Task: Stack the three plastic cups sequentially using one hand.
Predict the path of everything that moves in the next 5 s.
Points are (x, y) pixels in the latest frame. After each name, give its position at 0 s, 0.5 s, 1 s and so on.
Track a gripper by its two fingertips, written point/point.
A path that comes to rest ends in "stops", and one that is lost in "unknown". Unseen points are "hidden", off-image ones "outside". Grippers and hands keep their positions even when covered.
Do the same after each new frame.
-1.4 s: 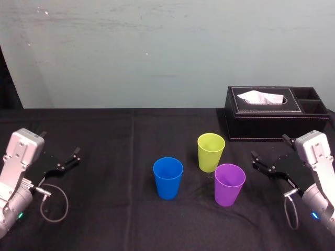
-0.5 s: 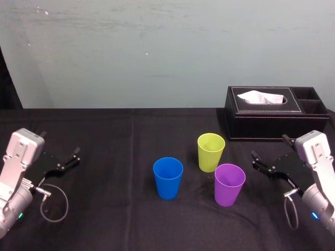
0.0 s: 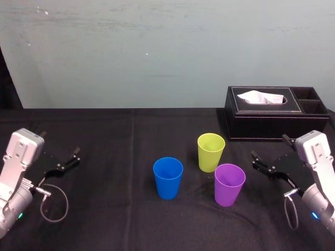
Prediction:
robot's right gripper: (254, 151)/(282, 137) (253, 151)/(282, 136) (257, 155)/(287, 142) (258, 187)/(287, 175) (232, 207)/(259, 194) (222, 195)/(250, 184) (216, 194)/(243, 184) (212, 191)/(239, 181) (212, 188)/(239, 179) (212, 188)/(240, 179) (214, 187)/(236, 180)

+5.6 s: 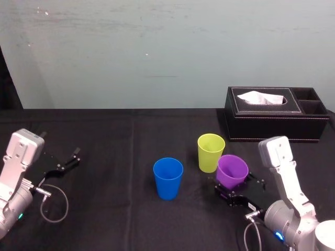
purple plastic cup: (231, 175) (228, 146) (220, 127) (216, 122) (216, 124) (215, 126) (213, 128) (212, 134) (211, 146) stops
robot's right gripper: (216, 181)/(235, 173) (213, 152)/(234, 144) (204, 129)/(224, 121) (202, 126)/(221, 119) (203, 128)/(222, 121) (201, 129)/(220, 123) (200, 133)/(219, 127) (199, 134)/(219, 127) (196, 135)/(223, 126) (197, 126)/(225, 117) (197, 149)/(225, 137)

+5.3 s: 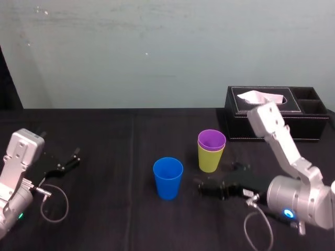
robot's right gripper: (195, 180)/(221, 165) (180, 211)/(204, 193) (173, 204)/(197, 186) (164, 202)/(188, 184) (160, 201)/(184, 182) (156, 196)/(180, 178) (157, 193)/(181, 176) (158, 190)/(182, 173) (154, 188)/(179, 172) (152, 187)/(177, 171) (152, 186)/(177, 170)

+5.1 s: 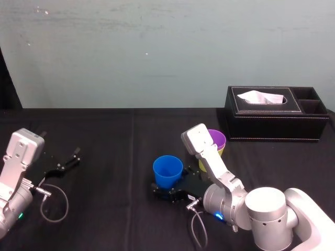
blue plastic cup: (167, 176) (168, 174) (173, 160) (184, 133) (197, 122) (209, 116) (215, 122) (216, 126) (217, 127) (214, 138) (211, 145)
robot's right gripper: (153, 185)/(176, 170) (156, 184)/(173, 172) (162, 170)/(179, 159) (170, 138)/(189, 127) (184, 123)/(203, 114) (197, 121)/(216, 114) (203, 128)/(222, 121) (204, 130)/(223, 124) (205, 132)/(223, 126) (201, 133)/(227, 125) (200, 132)/(227, 123)

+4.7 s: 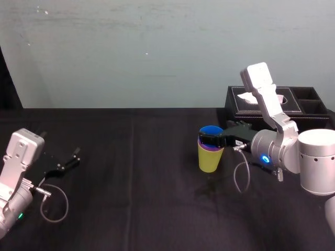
robot's right gripper: (201, 133)/(227, 124) (203, 127)/(231, 118) (228, 122)/(259, 116) (242, 129)/(275, 125) stops

